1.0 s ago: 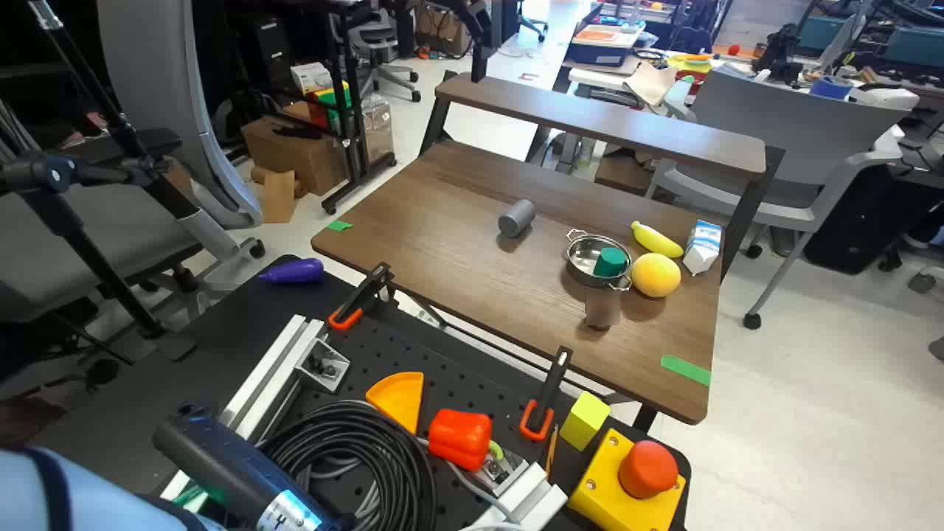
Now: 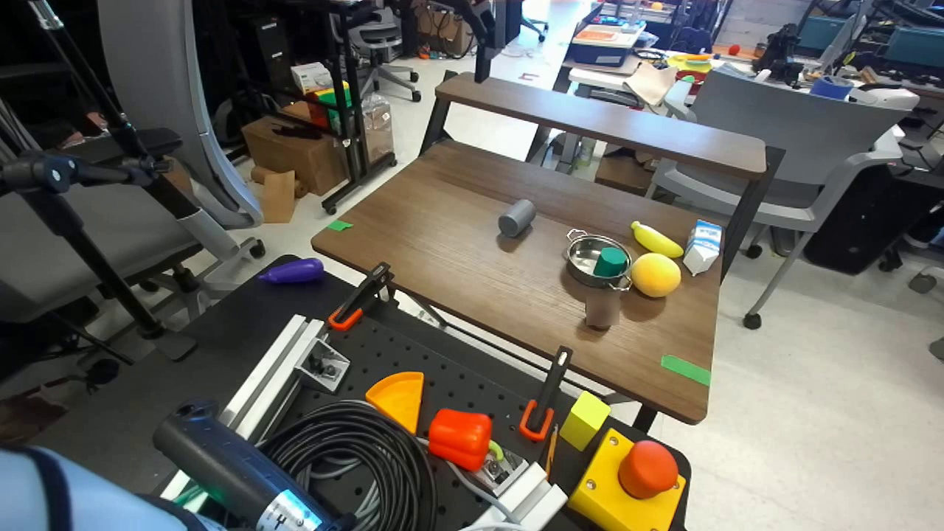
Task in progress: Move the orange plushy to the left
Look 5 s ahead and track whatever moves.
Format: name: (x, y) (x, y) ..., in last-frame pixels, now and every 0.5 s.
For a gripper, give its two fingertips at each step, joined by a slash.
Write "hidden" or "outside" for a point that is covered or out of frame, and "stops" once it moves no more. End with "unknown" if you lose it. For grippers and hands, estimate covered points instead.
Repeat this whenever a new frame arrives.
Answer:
orange plush ball: (655, 274) (655, 274) (655, 274) (655, 274) (655, 274) (655, 274) (652, 276) (660, 239) (578, 176) (509, 161) (482, 183)
gripper: (481, 78)/(415, 55) (497, 91)/(439, 58) (554, 124)/(508, 83) (638, 182)/(609, 131) (670, 248)/(665, 199) (657, 294)/(663, 250) (656, 299)/(661, 275) (670, 263)/(671, 253) (597, 187)/(595, 177) (495, 159)/(489, 153) (484, 184)/(476, 180)

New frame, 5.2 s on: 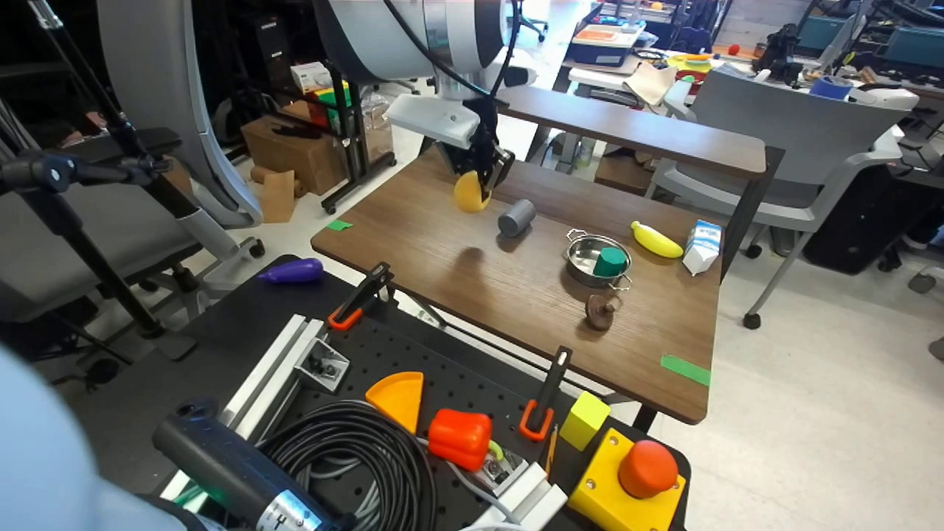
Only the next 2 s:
orange plush ball: (472, 192) (469, 217) (472, 212) (480, 215) (481, 215)
gripper: (484, 199)/(476, 196) (481, 224)/(473, 221) (491, 218)/(469, 211) (502, 185)/(461, 172) (517, 152)/(473, 133)

